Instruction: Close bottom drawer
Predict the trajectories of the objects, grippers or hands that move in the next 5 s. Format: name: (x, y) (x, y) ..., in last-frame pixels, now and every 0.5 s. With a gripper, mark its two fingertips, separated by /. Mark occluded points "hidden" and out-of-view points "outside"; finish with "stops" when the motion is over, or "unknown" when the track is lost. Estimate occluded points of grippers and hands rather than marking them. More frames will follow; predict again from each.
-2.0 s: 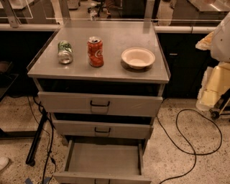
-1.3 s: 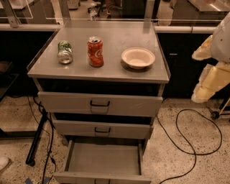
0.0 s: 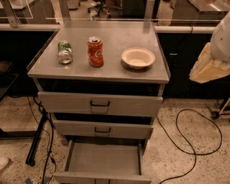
white gripper with yellow fingers: (190, 75)/(191, 78) (180, 107)/(181, 110) (176, 124)/(178, 128) (175, 129)/(177, 133) (170, 143)/(172, 147) (167, 163)/(168, 166) (160, 183)/(162, 183) outside outside outside outside

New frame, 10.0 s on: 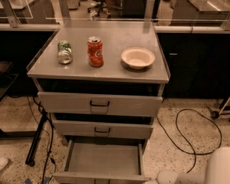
gray drawer with black handle: (103, 163) (103, 162) (103, 161) (103, 161) (103, 161) (104, 160) (104, 158) stops
white gripper with yellow fingers: outside outside outside (125, 182)/(124, 183) (126, 182)/(123, 183) (127, 180)/(121, 183) (132, 176)/(120, 183) (129, 179)/(120, 183) (126, 179)/(122, 183) (124, 178)/(123, 180) (123, 176)/(124, 179)

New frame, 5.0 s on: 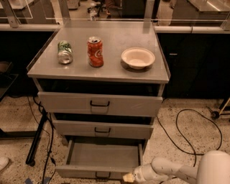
gray drawer with black handle: (104, 157) (104, 157) (104, 156) (104, 153) stops
white gripper with yellow fingers: (123, 176)/(124, 179) (123, 176)/(123, 179) (123, 176)/(124, 179) (128, 170)/(119, 182) (127, 170)/(119, 182) (125, 173)/(121, 180) (122, 176)/(122, 179) (121, 173)/(122, 175) (120, 169)/(121, 172) (120, 167)/(120, 170) (120, 167)/(120, 170)

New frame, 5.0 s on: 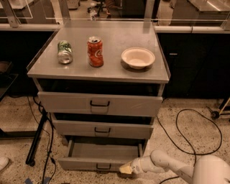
gray drawer with black handle: (104, 152) (105, 146) (105, 143) (105, 143) (105, 143) (105, 143) (105, 143) (105, 143) (105, 143) (105, 142) (105, 139)
white gripper with yellow fingers: (120, 167)/(120, 170) (126, 160)/(118, 175) (128, 158)/(117, 177) (124, 163)/(118, 174) (119, 165)/(119, 167) (117, 158)/(117, 161) (115, 154)/(115, 156) (114, 153)/(114, 155) (114, 153)/(114, 155) (116, 151)/(113, 157) (123, 147)/(109, 164)

